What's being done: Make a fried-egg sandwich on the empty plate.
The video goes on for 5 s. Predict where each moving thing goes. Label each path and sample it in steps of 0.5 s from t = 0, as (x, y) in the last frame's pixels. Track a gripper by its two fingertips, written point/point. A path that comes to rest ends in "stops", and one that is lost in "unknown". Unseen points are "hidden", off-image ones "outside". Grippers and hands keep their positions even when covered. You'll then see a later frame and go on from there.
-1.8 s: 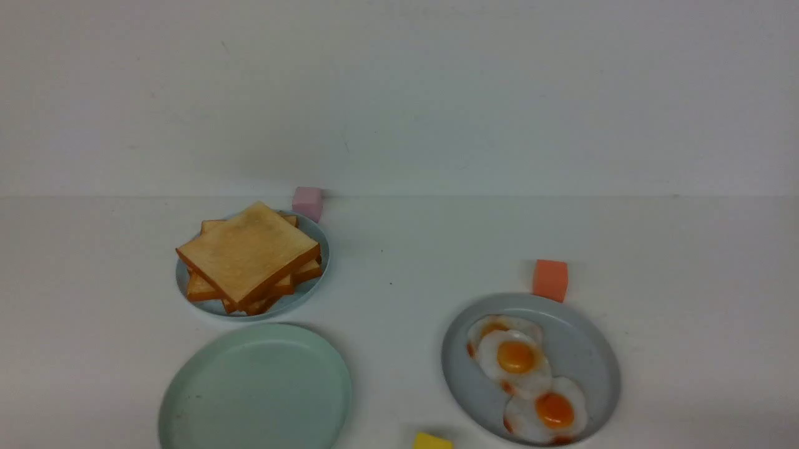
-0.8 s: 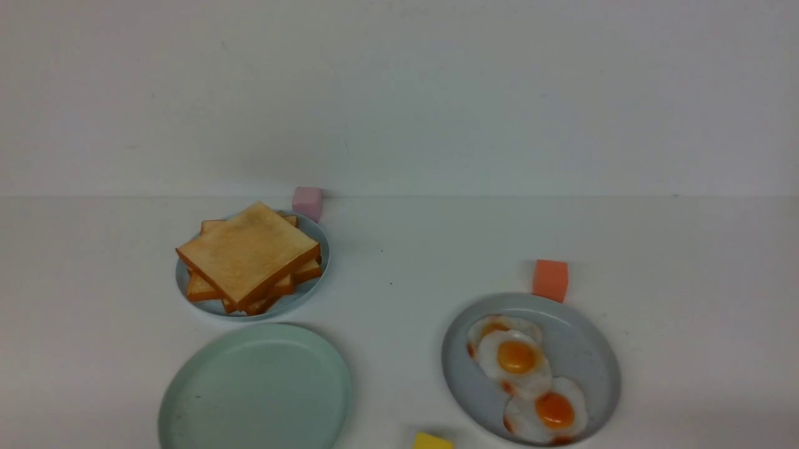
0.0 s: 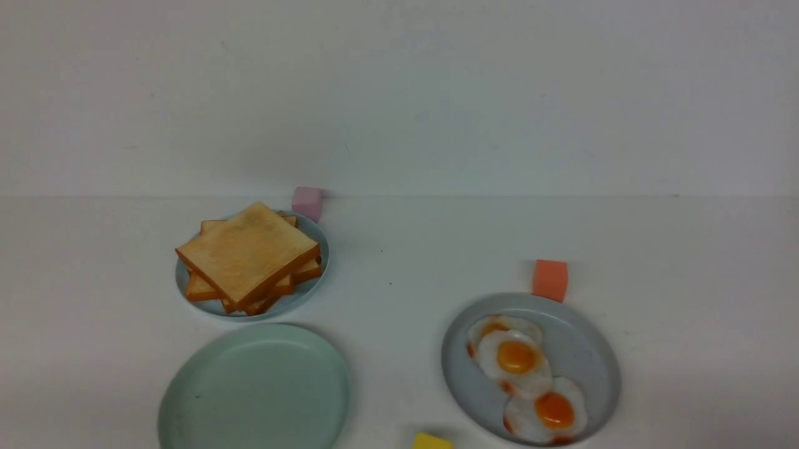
toast slice: (247, 253) (247, 253) (247, 253) (247, 253) (247, 253) (247, 253) (247, 253) (247, 253) (248, 254) (243, 249) (233, 285)
robot's left gripper: outside outside outside outside (57, 407)/(83, 384) (158, 280)/(178, 266) (164, 249)/(185, 235) (165, 231)/(196, 213) (183, 258)/(211, 240) (192, 251)/(203, 244) (185, 217)/(193, 219)
robot's right gripper: outside outside outside outside (747, 368)/(774, 367) (716, 399)/(740, 394) (716, 382)/(741, 377) (715, 323)/(739, 321) (716, 322)/(740, 320) (719, 322)/(744, 319) (721, 324)/(747, 320)

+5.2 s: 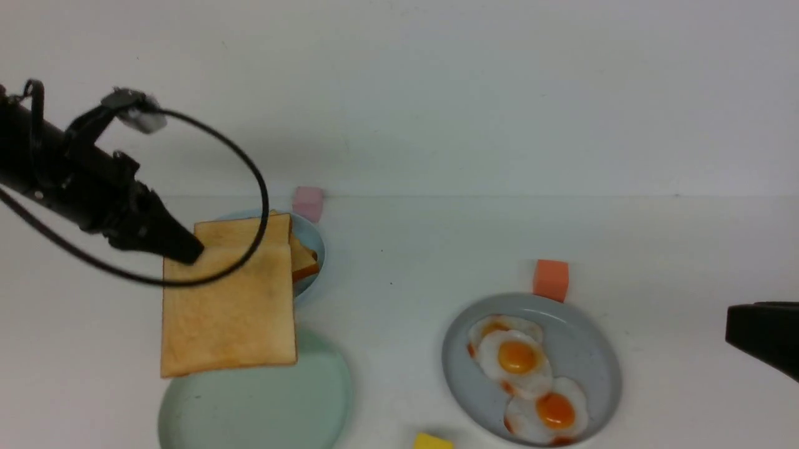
toast slice: (228, 312) (251, 373) (250, 373) (251, 382) (253, 392) (255, 402) stops
fried egg: (514, 363) (514, 363) (514, 363) (514, 363) (514, 363) (514, 363) (514, 363) (511, 366) (456, 337) (376, 293) (340, 328)
robot's left gripper: (193, 250)/(198, 254) (226, 313)/(231, 319) (222, 314)/(227, 319) (208, 292)/(230, 314) (237, 182)/(265, 202) (232, 328)/(232, 328) (233, 409)/(233, 409) (224, 433)/(224, 433) (216, 426)/(216, 426) (169, 391)/(169, 391) (156, 404)/(157, 405)
robot's right gripper: (728, 324)/(754, 319) (729, 338)/(756, 333) (731, 355)/(758, 349) (728, 398)/(771, 396) (647, 362)/(697, 363) (580, 353)/(619, 355) (532, 344)/(558, 348) (526, 360)/(543, 364) (544, 342)/(549, 342) (410, 276)/(415, 275) (296, 359)/(303, 358)

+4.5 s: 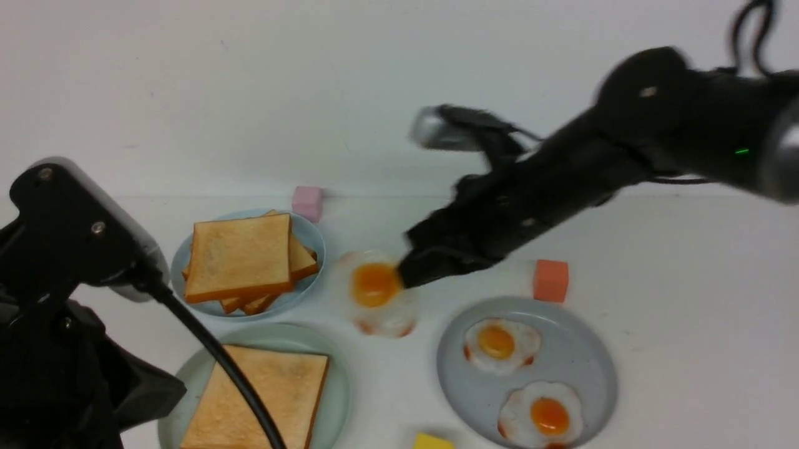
toast slice: (240, 257) (240, 257) (240, 257) (240, 257) (240, 257) (240, 257) (251, 294) (261, 332) (272, 369) (248, 375) (249, 379)
fried egg: (376, 293) (340, 328) (304, 363) (276, 390) (276, 390) (276, 390) hidden hidden hidden hidden hidden
robot's left gripper: (169, 391)/(169, 391) (156, 404)/(157, 405) (154, 382)/(155, 383) (167, 334)/(167, 334) (152, 251)/(152, 251) (155, 276)/(177, 262) (194, 295)/(211, 284) (186, 279)/(194, 275) (208, 398)/(215, 395) (188, 406)/(197, 403) (177, 418)/(201, 408)
robot's right gripper: (410, 276)/(415, 275) (296, 359)/(303, 358) (296, 334)/(327, 325) (510, 164)/(552, 150) (606, 377)/(645, 351) outside/(615, 425) outside/(610, 427) outside/(610, 441) outside/(607, 430) stops

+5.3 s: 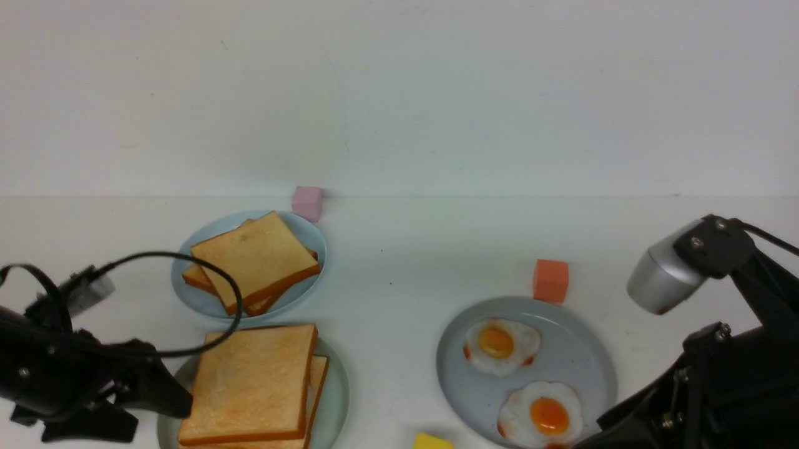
robot's left gripper: (138, 431)/(188, 409) (136, 333)/(161, 327) (126, 411)/(126, 411) outside outside outside outside stops
robot's right gripper: outside/(604, 435) (597, 420)/(597, 420) (684, 426)/(684, 426) outside outside outside outside outside outside outside outside

